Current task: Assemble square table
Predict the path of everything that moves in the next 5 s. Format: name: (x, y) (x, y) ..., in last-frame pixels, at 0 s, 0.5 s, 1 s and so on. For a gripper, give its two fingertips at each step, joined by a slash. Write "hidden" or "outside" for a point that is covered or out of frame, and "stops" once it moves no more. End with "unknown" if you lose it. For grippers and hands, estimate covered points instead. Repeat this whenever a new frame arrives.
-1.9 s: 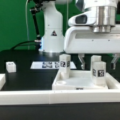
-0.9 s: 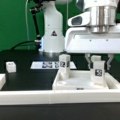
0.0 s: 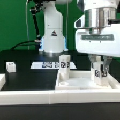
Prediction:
white tagged table leg: (101, 74) (101, 74) (102, 75) (102, 75) (102, 75) (102, 75) (101, 75) (101, 75) (103, 75) (106, 75) (107, 75)
white square tabletop: (82, 82) (82, 82) (83, 82) (83, 82) (83, 82) (83, 82) (82, 81) (82, 82) (84, 82) (86, 82) (86, 82)
gripper: (97, 69)/(104, 71) (97, 69)/(101, 71) (98, 69)/(103, 72) (96, 69)/(113, 72) (92, 70)/(113, 71) (89, 70)/(112, 71) (93, 71)/(107, 71) (97, 70)/(107, 71) (102, 70)/(108, 72) (105, 70)/(107, 72) (103, 69)/(111, 73)

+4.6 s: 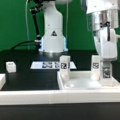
gripper: (106, 70)/(107, 72) (101, 69)/(111, 73) (97, 70)/(115, 72) (95, 70)/(117, 71) (97, 70)/(112, 70) (100, 70)/(110, 71) (103, 70)/(110, 71) (103, 69)/(106, 72) (103, 69)/(105, 72) (99, 69)/(112, 72) (95, 70)/(116, 71)

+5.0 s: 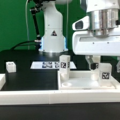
white tagged table leg: (105, 75) (105, 75) (105, 75) (104, 75) (104, 75) (103, 75) (103, 75) (103, 75) (103, 75) (103, 75) (101, 76)
white square tabletop: (85, 82) (85, 82) (85, 82) (85, 82) (85, 82) (83, 82) (83, 82) (83, 82) (83, 82) (83, 82) (81, 81)
gripper: (95, 70)/(116, 71) (94, 70)/(117, 71) (95, 70)/(115, 71) (99, 70)/(109, 71) (101, 69)/(108, 71) (101, 69)/(103, 72) (100, 69)/(105, 73) (96, 69)/(111, 72) (91, 70)/(114, 72) (91, 71)/(113, 71) (95, 71)/(108, 71)

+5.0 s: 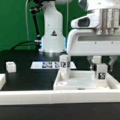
white tagged table leg: (101, 76) (99, 76) (91, 75) (92, 75) stops
white tagged table leg: (65, 65) (65, 65) (66, 61) (64, 64) stops
white square tabletop: (81, 81) (80, 81) (75, 79) (76, 80) stops
gripper: (95, 71)/(108, 71) (95, 70)/(105, 71) (88, 69)/(97, 71) (83, 68)/(97, 72) (82, 62)/(103, 65) (80, 60)/(101, 63) (61, 53)/(83, 54) (56, 54)/(78, 55) (20, 54)/(41, 55) (6, 55)/(27, 55) (1, 58)/(21, 58)

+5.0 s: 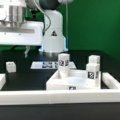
gripper: (1, 58)/(21, 58) (1, 58)/(20, 58) outside/(17, 59) (3, 60)/(20, 58) (6, 64)/(22, 62) (3, 63)/(20, 60) (1, 66)/(17, 62) (0, 67)/(17, 64) outside/(16, 66) (3, 71)/(19, 68) (6, 70)/(15, 68)

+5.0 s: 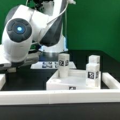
white tagged table leg: (11, 67) (15, 62) (18, 58) (17, 53) (20, 52) (26, 54) (27, 55) (29, 57) (33, 56) (37, 53) (43, 55)
gripper: (6, 70)/(15, 68) (9, 70)/(16, 69) (14, 61)/(21, 59) (11, 56)/(19, 55) (17, 53)/(25, 52) (19, 54)/(28, 53) (24, 52)/(33, 51) (22, 51)/(31, 52) (28, 49)/(38, 50) (33, 46)/(43, 46) (34, 49)/(44, 49)

